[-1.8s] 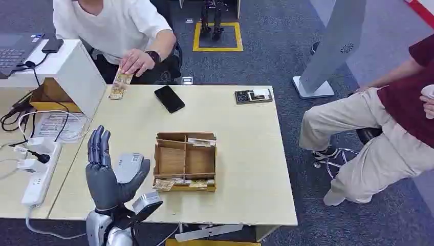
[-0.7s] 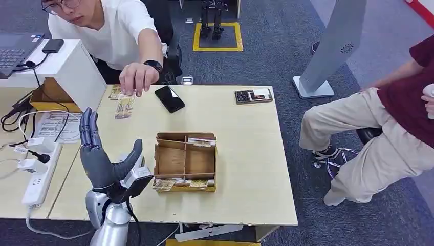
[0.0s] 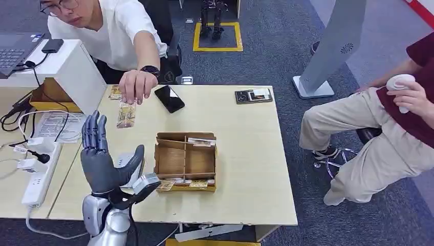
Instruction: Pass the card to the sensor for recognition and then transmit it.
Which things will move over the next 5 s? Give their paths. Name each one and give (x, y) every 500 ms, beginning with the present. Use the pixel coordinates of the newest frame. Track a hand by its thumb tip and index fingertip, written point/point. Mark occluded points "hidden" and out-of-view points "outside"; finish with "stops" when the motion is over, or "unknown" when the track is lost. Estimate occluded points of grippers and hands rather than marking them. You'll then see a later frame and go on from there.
yellow printed card: (127, 113) (137, 121) (144, 130) (148, 131) (148, 128) (145, 130) (140, 129) (134, 125) (121, 120) (106, 119) (92, 128)
left robot hand: (141, 146)/(104, 116) (146, 146)/(126, 113) (148, 144)/(127, 105) (149, 144)/(128, 104) (150, 141)/(130, 103) (152, 133)/(153, 127) (147, 133)/(149, 127) (137, 128)/(138, 123) (123, 122)/(124, 118) (109, 121)/(108, 117) (96, 130)/(94, 126)
human hand with wristwatch on the left: (126, 91)/(123, 102) (136, 99)/(134, 110) (142, 108)/(141, 119) (145, 110)/(146, 120) (146, 107)/(147, 118) (150, 109)/(157, 120) (149, 116)/(148, 127) (132, 117)/(140, 128) (124, 124)/(131, 134) (118, 138)/(123, 147) (113, 140)/(114, 151)
human hand with controller on the right: (400, 82)/(387, 92) (383, 86)/(374, 96) (382, 85)/(374, 95) (384, 86)/(375, 95) (383, 86)/(375, 94) (384, 85)/(376, 94) (381, 91)/(373, 100) (384, 109)/(377, 116) (390, 127)/(383, 134) (391, 144)/(384, 150) (384, 157)/(379, 161)

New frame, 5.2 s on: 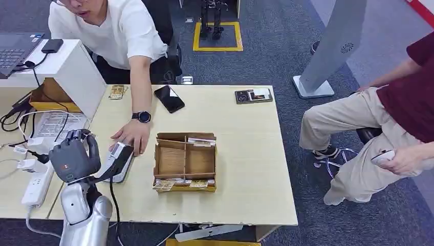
yellow printed card: (86, 134) hidden hidden hidden hidden hidden hidden hidden hidden (101, 135) (109, 116)
grey card reader: (118, 165) (107, 166) (101, 168) (98, 171) stops
left robot hand: (90, 136)/(88, 132) (88, 147)/(87, 143) (92, 156)/(90, 152) (97, 163)/(95, 159) (102, 165)/(100, 160) (105, 166)/(104, 161) (108, 167)/(106, 162) (110, 163)/(109, 159) (109, 158)/(109, 153) (101, 137)/(101, 133) (109, 119)/(108, 114)
human hand with wristwatch on the left: (111, 137)/(110, 149) (108, 136)/(103, 149) (106, 138)/(99, 152) (104, 140)/(96, 154) (104, 140)/(96, 154) (104, 140)/(96, 154) (105, 140)/(96, 154) (103, 141)/(98, 154) (98, 142)/(105, 152) (106, 131)/(111, 141) (104, 117)/(107, 130)
human hand with controller on the right: (381, 162)/(376, 164) (380, 166)/(375, 171) (376, 166)/(371, 171) (373, 165)/(366, 170) (371, 166)/(364, 169) (369, 166)/(363, 168) (372, 162)/(366, 165) (388, 139)/(381, 144) (393, 105)/(386, 113) (376, 88)/(368, 96) (368, 90)/(361, 98)

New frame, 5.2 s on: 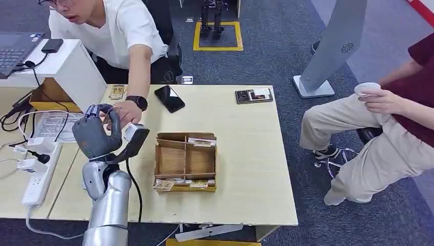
yellow printed card: (112, 109) (117, 108) (122, 107) (125, 105) (129, 102) (132, 100) hidden hidden hidden hidden hidden
left robot hand: (113, 111)/(111, 107) (119, 111)/(117, 106) (125, 112)/(121, 106) (133, 119)/(117, 105) (141, 127)/(113, 105) (148, 134)/(110, 106) (151, 144)/(112, 115) (154, 154)/(114, 123) (161, 170)/(129, 138) (178, 171)/(158, 137) (197, 169)/(186, 133)
human hand with wristwatch on the left: (104, 112)/(105, 125) (114, 111)/(113, 124) (121, 108)/(118, 120) (117, 98)/(116, 109) (114, 89)/(114, 97) (110, 82)/(111, 89) (106, 82)/(105, 91) (102, 82)/(98, 93) (99, 87)/(94, 95) (101, 89)/(97, 100) (102, 89)/(98, 102)
human hand with controller on the right: (365, 91)/(358, 99) (368, 92)/(360, 100) (374, 93)/(365, 101) (391, 95)/(381, 102) (408, 97)/(397, 104) (422, 98)/(411, 105) (426, 98)/(415, 105) (429, 97)/(418, 105) (415, 86)/(403, 95) (402, 76)/(392, 86) (389, 75)/(381, 85)

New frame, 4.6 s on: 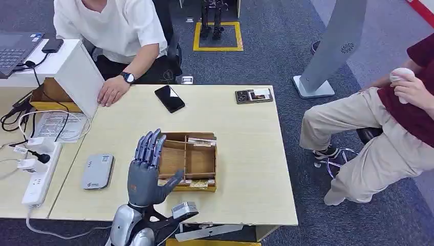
left robot hand: (182, 171)/(165, 136) (201, 168)/(191, 132) (211, 166)/(203, 127) (207, 164)/(202, 127) (207, 165)/(202, 127) (206, 165)/(201, 127) (205, 165)/(201, 127) (205, 165)/(201, 127) (204, 165)/(201, 127) (198, 161)/(196, 124) (197, 161)/(196, 125)
human hand with controller on the right: (399, 74)/(390, 85) (387, 75)/(378, 85) (380, 82)/(374, 90) (378, 84)/(373, 92) (374, 85)/(368, 93) (370, 86)/(363, 94) (366, 88)/(358, 95) (363, 90)/(355, 97) (360, 90)/(352, 97) (359, 90)/(352, 97) (362, 88)/(354, 93)

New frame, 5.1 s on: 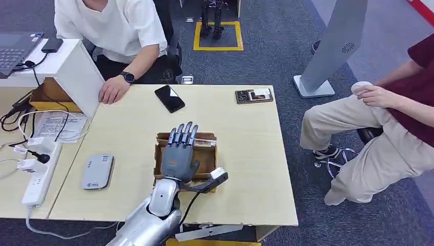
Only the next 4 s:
yellow printed card: (201, 142) (202, 144) (203, 145) (203, 145) (201, 141) (195, 124) (189, 107) (183, 93) (176, 85)
left robot hand: (197, 162)/(197, 125) (197, 154)/(198, 134) (197, 147)/(199, 141) (197, 147)/(198, 141) (196, 143)/(196, 137) (190, 126)/(188, 119) (184, 108)/(180, 101) (179, 95)/(174, 87) (172, 89)/(169, 80)
human hand with wristwatch on the left: (103, 89)/(99, 101) (103, 89)/(99, 101) (103, 89)/(99, 101) (103, 89)/(99, 101) (108, 89)/(104, 101) (135, 87)/(130, 101) (162, 86)/(157, 102) (178, 85)/(173, 102) (178, 85)/(176, 101)
human hand with controller on the right: (363, 87)/(354, 92) (364, 86)/(354, 91) (366, 83)/(357, 87) (374, 69)/(365, 72) (377, 57)/(366, 59) (361, 57)/(350, 60) (345, 57)/(334, 61) (333, 63)/(323, 68) (330, 77)/(319, 83)

